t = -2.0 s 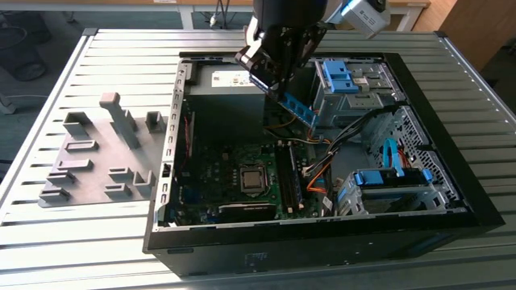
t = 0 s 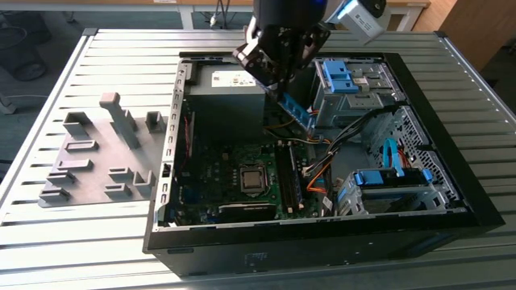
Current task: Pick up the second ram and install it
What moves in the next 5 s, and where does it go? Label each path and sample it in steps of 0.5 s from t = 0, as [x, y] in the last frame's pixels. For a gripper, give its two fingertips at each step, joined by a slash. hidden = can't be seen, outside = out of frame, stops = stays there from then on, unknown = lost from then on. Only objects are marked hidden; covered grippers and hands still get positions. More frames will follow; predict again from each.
blue RAM stick: [285, 104] [284, 106] [284, 108] [283, 109] [282, 111] [281, 112] [281, 113] [281, 114] [282, 118] [283, 124] [284, 129]
gripper: [278, 100]/[276, 101] [279, 101]/[276, 102] [279, 102]/[276, 103] [279, 104]/[276, 104] [279, 105]/[276, 106] [279, 107]/[276, 107] [280, 108]/[277, 108] [280, 108]/[277, 108] [280, 111]/[277, 111] [282, 115]/[279, 115] [281, 118]/[279, 119]

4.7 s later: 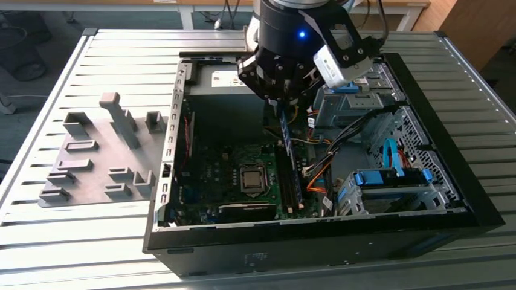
blue RAM stick: [284, 126] [285, 131] [286, 135] [286, 139] [286, 141] [286, 143] [286, 146] [285, 149] [285, 153] [287, 158] [287, 161]
gripper: [282, 116]/[279, 116] [281, 120]/[279, 120] [281, 123]/[278, 124] [283, 127]/[281, 127] [283, 130]/[281, 130] [281, 131]/[279, 131] [282, 133]/[279, 133] [281, 137]/[279, 137] [282, 140]/[279, 140] [283, 144]/[281, 145] [284, 148]/[281, 148]

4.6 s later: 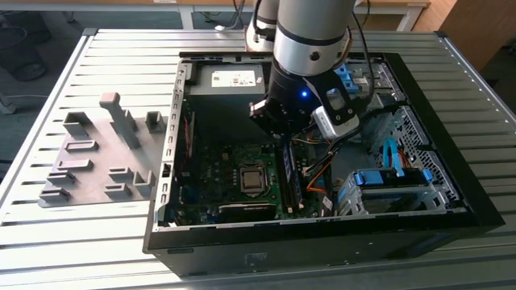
blue RAM stick: [287, 159] [286, 161] [286, 164] [285, 166] [285, 169] [285, 169] [285, 170] [285, 173] [285, 175] stops
gripper: [284, 146]/[281, 146] [284, 148]/[281, 148] [283, 151]/[281, 151] [284, 154]/[281, 154] [283, 158]/[281, 158] [283, 158]/[280, 158] [283, 159]/[280, 159] [283, 163]/[281, 163] [283, 165]/[280, 165] stops

